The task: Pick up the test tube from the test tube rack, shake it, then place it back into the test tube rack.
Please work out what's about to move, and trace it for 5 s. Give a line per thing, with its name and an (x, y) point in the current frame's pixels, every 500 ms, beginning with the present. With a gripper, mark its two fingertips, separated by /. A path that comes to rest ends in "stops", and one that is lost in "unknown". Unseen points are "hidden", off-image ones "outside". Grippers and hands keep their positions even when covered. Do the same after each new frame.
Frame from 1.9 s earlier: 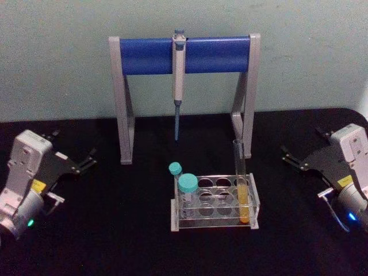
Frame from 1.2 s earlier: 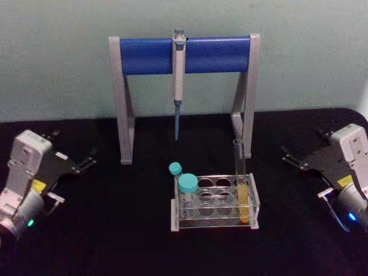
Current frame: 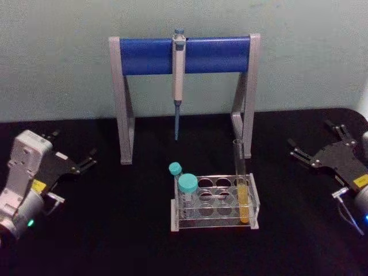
robot's right gripper: (292, 140)/(326, 122) (272, 157)/(303, 133) (245, 169)/(272, 145) (235, 169)/(260, 146) (231, 171)/(255, 149) (229, 172)/(253, 150) (228, 172)/(252, 149) (228, 172)/(252, 149) (232, 167)/(247, 153) (238, 163)/(244, 158) (238, 163)/(244, 158)

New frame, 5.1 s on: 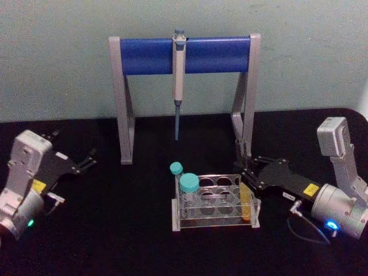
glass test tube with orange liquid: (243, 179) (242, 177) (249, 157) (251, 128) (240, 116) (232, 122) (232, 133) (234, 134) (235, 134) (244, 134) (251, 126)
robot's right gripper: (238, 163)/(244, 158) (237, 160)/(243, 155) (245, 140)/(251, 134) (250, 110)/(256, 104) (237, 98)/(244, 92) (225, 105)/(231, 99) (236, 124)/(241, 116) (242, 103)/(249, 96) (235, 101)/(240, 95) (242, 124)/(248, 118) (248, 107)/(255, 101)

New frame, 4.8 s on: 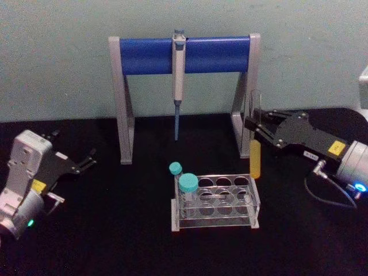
glass test tube with orange liquid: (255, 134) (246, 114) (235, 130) (250, 135) (260, 120) (256, 117) (251, 129) (247, 141) (249, 150) (247, 158) (246, 162)
robot's right gripper: (250, 117)/(256, 110) (240, 97)/(246, 91) (226, 106)/(231, 100) (249, 125)/(254, 119) (263, 98)/(269, 92) (237, 95)/(243, 89) (234, 114)/(239, 108) (244, 124)/(249, 117) (245, 134)/(251, 127) (243, 141)/(248, 135) (241, 146)/(246, 139)

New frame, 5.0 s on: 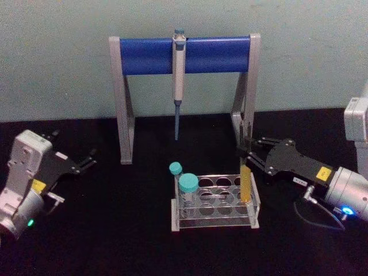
glass test tube with orange liquid: (246, 162) (245, 168) (244, 173) (243, 176) (242, 179) (241, 182) (242, 182) (243, 182) (243, 182) (240, 182) (239, 182)
robot's right gripper: (241, 146)/(246, 139) (240, 152)/(245, 146) (239, 158)/(244, 151) (239, 160)/(244, 154) (238, 163)/(243, 157) (237, 166)/(241, 160) (237, 167)/(242, 161) (238, 167)/(242, 161) (238, 167)/(242, 161) (233, 171)/(244, 158) (230, 177)/(249, 152)

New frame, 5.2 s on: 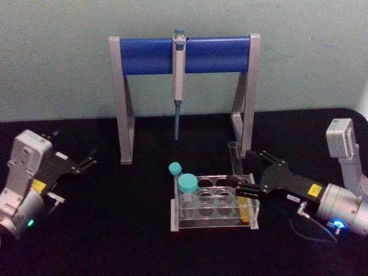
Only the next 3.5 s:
robot's right gripper: (229, 177)/(249, 152) (231, 170)/(252, 144) (263, 125)/(293, 103) (284, 134)/(318, 123) (282, 147)/(315, 138) stops

